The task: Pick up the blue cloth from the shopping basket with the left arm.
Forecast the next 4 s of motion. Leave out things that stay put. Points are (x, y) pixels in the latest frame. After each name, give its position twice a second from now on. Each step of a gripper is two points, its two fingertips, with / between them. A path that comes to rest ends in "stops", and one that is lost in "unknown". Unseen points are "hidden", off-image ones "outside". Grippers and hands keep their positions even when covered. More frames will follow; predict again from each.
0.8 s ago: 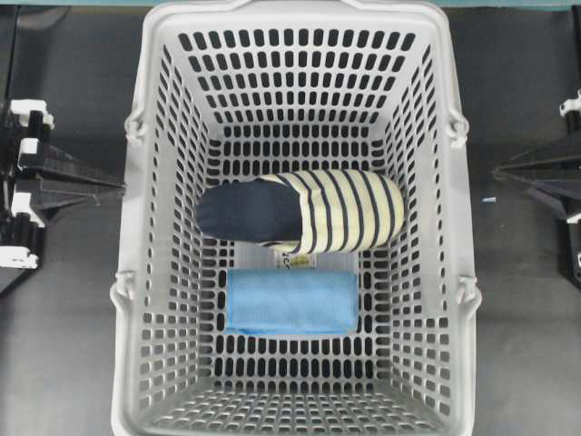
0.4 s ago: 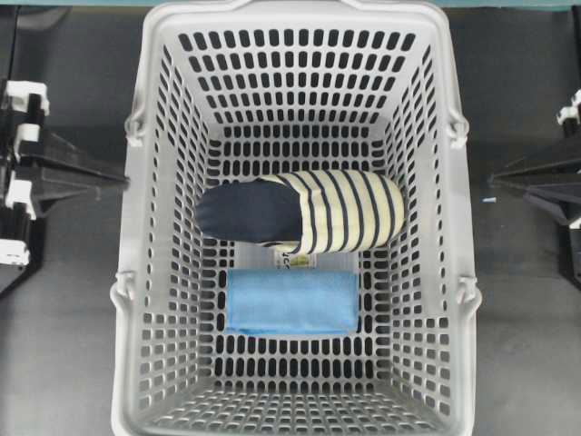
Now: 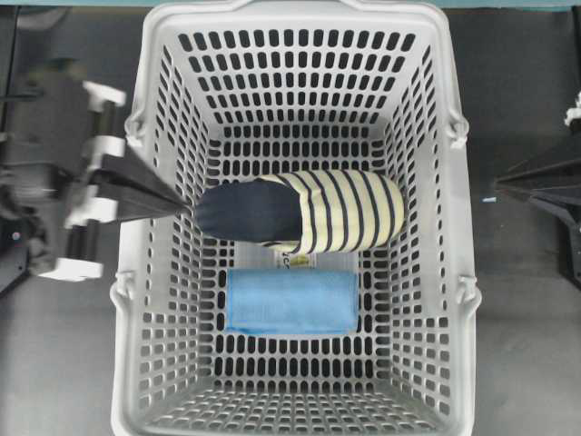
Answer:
blue cloth: (291, 302) (291, 302) (291, 302) (291, 302) (291, 302) (300, 299) (301, 264) stops
robot's left gripper: (204, 198)/(202, 206) (274, 224)/(273, 232) (318, 244)/(310, 318) (309, 274)/(304, 341) (302, 291)/(299, 322) (318, 288)/(316, 303) (314, 244)/(313, 262) stops
robot's right gripper: (520, 210)/(518, 192) (525, 241)/(515, 162) (524, 239)/(516, 160) (523, 238)/(515, 160) (525, 237)/(517, 158) stops

